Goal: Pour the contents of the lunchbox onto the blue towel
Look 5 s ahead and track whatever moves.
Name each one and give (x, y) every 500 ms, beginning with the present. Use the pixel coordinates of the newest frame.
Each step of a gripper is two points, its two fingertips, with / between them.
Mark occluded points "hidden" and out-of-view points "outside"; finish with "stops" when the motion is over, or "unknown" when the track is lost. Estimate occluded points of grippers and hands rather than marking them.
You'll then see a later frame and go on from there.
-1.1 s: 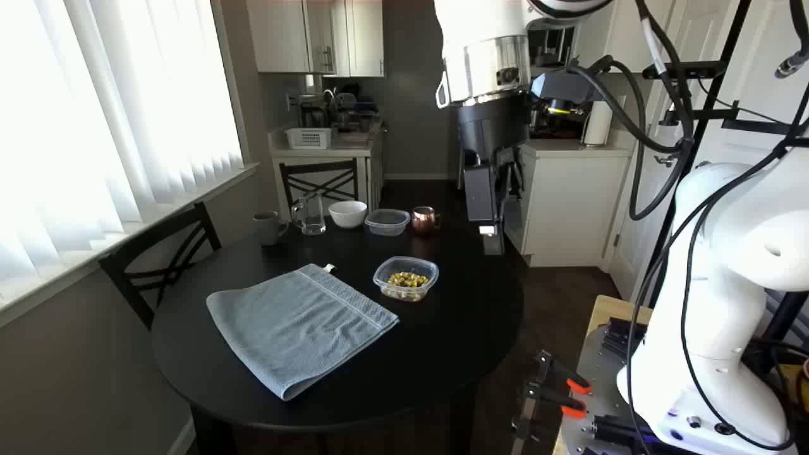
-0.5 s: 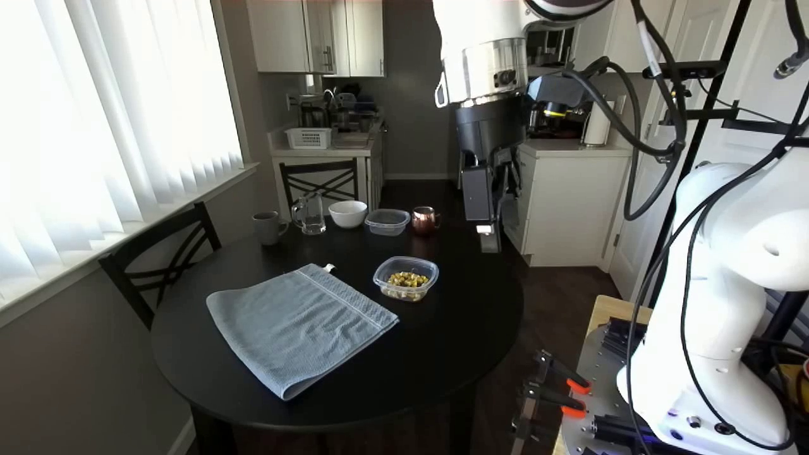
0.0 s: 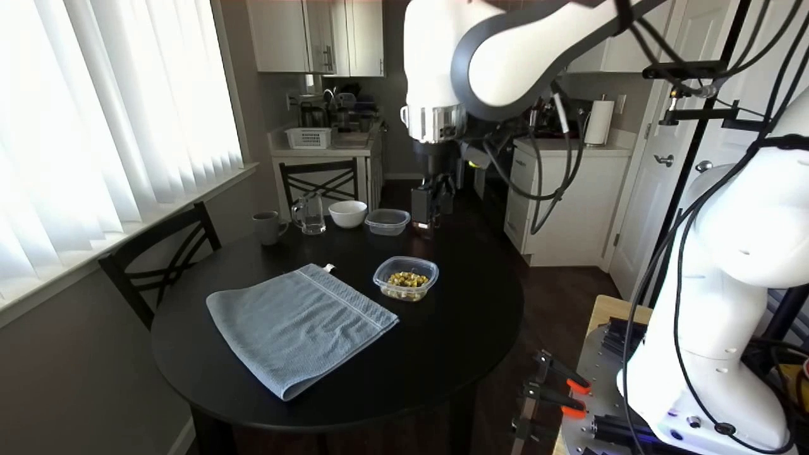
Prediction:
clear plastic lunchbox: (406, 278) (406, 278) (406, 278) (406, 278) (404, 280) (400, 285) (396, 289) hidden hidden hidden (262, 321)
gold-wrapped candies: (407, 283) (407, 283) (407, 283) (407, 283) (405, 286) (400, 291) (396, 296) hidden hidden hidden (264, 341)
gripper: (446, 213)/(428, 237) (407, 260)/(392, 285) (399, 273)/(384, 299) (405, 265)/(385, 284) (404, 283)/(385, 301) (396, 294)/(387, 303) (387, 299)/(385, 301) (353, 293)/(352, 295) (299, 314)/(297, 317) (270, 313)/(268, 314) (263, 320)/(261, 321)

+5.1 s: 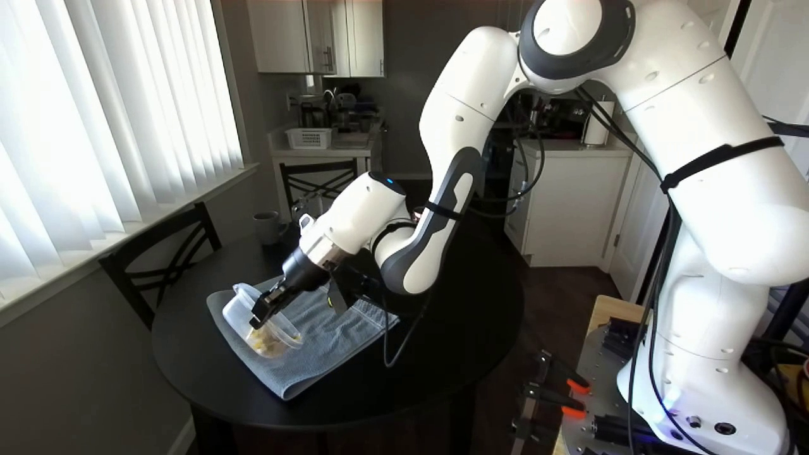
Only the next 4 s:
clear plastic lunchbox: (262, 321) (277, 293) (270, 280) (266, 287) (264, 301) (264, 302) (266, 298) (265, 290) (284, 262)
gold-wrapped candies: (264, 341) (281, 312) (274, 301) (284, 316) (300, 337) (303, 340) stops
gripper: (256, 325)/(254, 326) (269, 295)/(267, 296) (255, 269)/(253, 269) (262, 277)/(260, 277) (263, 297)/(262, 296) (261, 286)/(260, 285) (270, 287)/(269, 286) (266, 274)/(265, 273) (283, 254)/(282, 253)

